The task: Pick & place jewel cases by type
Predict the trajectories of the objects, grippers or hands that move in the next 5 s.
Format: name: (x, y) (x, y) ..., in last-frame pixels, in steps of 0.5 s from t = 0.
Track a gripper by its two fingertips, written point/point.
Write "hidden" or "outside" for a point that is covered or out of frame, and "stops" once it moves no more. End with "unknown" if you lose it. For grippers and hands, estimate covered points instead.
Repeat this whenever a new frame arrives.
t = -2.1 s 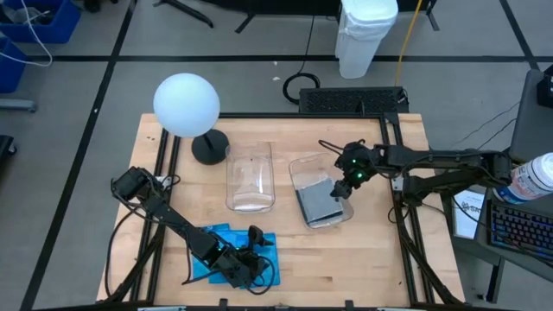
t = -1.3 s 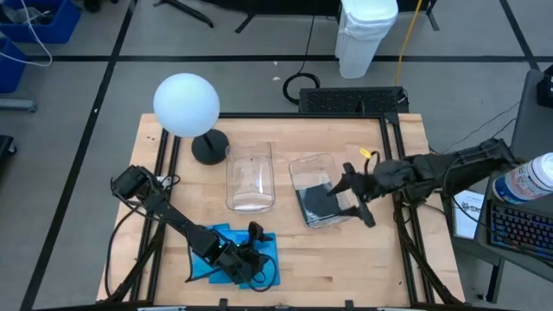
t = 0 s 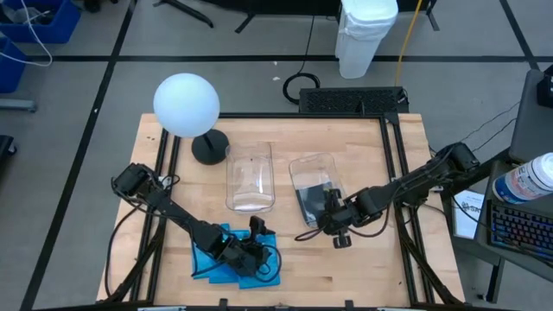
robot's left gripper: (276, 233)/(272, 252) (276, 233)/(272, 253) (276, 233)/(272, 253) (276, 234)/(272, 254) (277, 239)/(273, 259) (271, 261)/(266, 283) (272, 285)/(266, 306) (260, 273)/(256, 293) (251, 261)/(246, 279) (252, 268)/(252, 272) (250, 272)/(249, 276)
robot's right gripper: (324, 226)/(323, 217) (321, 221)/(321, 220) (317, 214)/(317, 214) (316, 220)/(316, 215) (310, 224)/(309, 213) (307, 248)/(304, 236) (312, 251)/(310, 240) (315, 255)/(312, 243) stops

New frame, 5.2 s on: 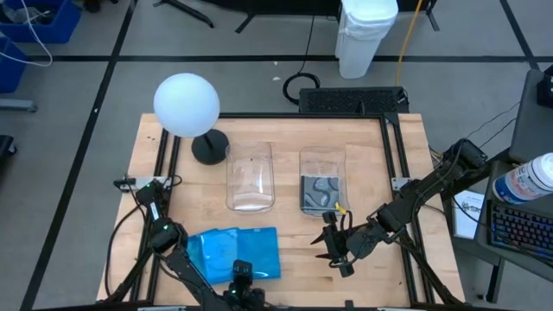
blue jewel case: (258, 253) (259, 255) (257, 264) (266, 270) (271, 263) (287, 223) (293, 189) (292, 168) (265, 168) (241, 171) (243, 175)
robot's left gripper: (252, 275)/(251, 279) (250, 275)/(249, 279) (246, 283)/(245, 286) (252, 286)/(252, 288) (248, 284)/(249, 286) (269, 245)/(269, 247) (282, 201)/(282, 203) (285, 180)/(284, 182) (263, 192)/(263, 193) (228, 188)/(228, 189) (236, 192)/(236, 194)
robot's right gripper: (314, 256)/(311, 245) (314, 256)/(311, 245) (314, 256)/(311, 245) (314, 256)/(311, 245) (314, 256)/(311, 245) (315, 255)/(312, 244) (313, 259)/(310, 248) (319, 270)/(314, 259) (319, 269)/(315, 258) (317, 264)/(313, 252) (312, 254)/(309, 243)

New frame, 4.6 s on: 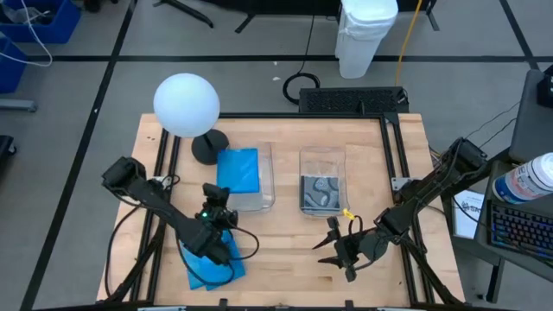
blue jewel case: (238, 171) (244, 175) (248, 178) (252, 181) (251, 186) (251, 187) (252, 192) stops
robot's left gripper: (229, 187)/(229, 189) (237, 191)/(237, 193) (240, 190)/(240, 192) (243, 192)/(243, 195) (242, 196)/(242, 198) (243, 197)/(242, 204) (247, 194)/(246, 206) (239, 206)/(240, 223) outside outside (230, 278)/(229, 279)

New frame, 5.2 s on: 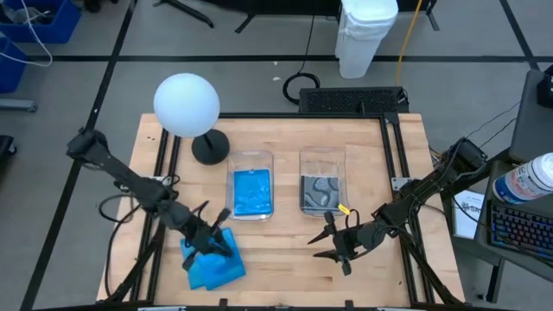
blue jewel case: (204, 258) (204, 258) (204, 258) (204, 258) (204, 258) (204, 258) (204, 258) (204, 258) (194, 258) stops
robot's left gripper: (235, 256)/(234, 257) (243, 272)/(243, 274) (257, 295)/(256, 296) (242, 284)/(242, 284) (239, 285)/(239, 285) (238, 276)/(240, 291) (234, 268)/(236, 282) (232, 268)/(234, 279) (231, 276)/(231, 277) (232, 285)/(232, 285) (237, 288)/(238, 292)

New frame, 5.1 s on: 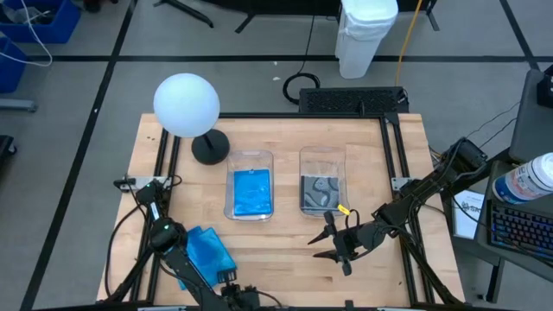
robot's left gripper: (235, 290)/(235, 294) (236, 287)/(237, 293) (233, 281)/(234, 296) (226, 279)/(227, 291) (226, 279)/(227, 288) (214, 268)/(216, 278) (217, 266)/(222, 284) (220, 263)/(225, 280) (218, 261)/(223, 278) (213, 258)/(218, 272) (219, 270)/(219, 270)

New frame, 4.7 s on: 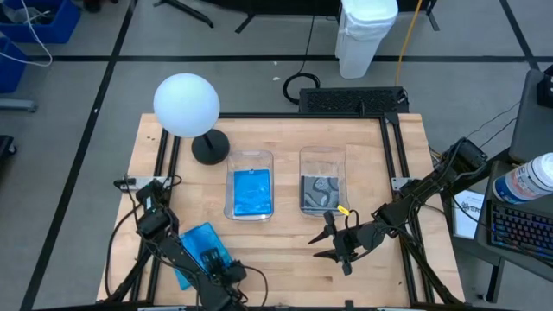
robot's left gripper: (217, 263)/(220, 270) (218, 270)/(218, 270) (224, 278)/(224, 278) (205, 269)/(205, 269) (196, 266)/(196, 267) (194, 264)/(195, 264) (196, 264)/(196, 265) (191, 269)/(192, 269) (173, 273)/(173, 273) (170, 274)/(171, 274) (181, 270)/(181, 270)
robot's right gripper: (311, 255)/(308, 244) (311, 255)/(308, 244) (312, 262)/(307, 251) (298, 262)/(294, 254) (270, 277)/(265, 268) (255, 281)/(251, 271) (239, 273)/(238, 263) (234, 269)/(233, 258) (236, 270)/(235, 259) (238, 271)/(235, 261) (237, 267)/(234, 257)

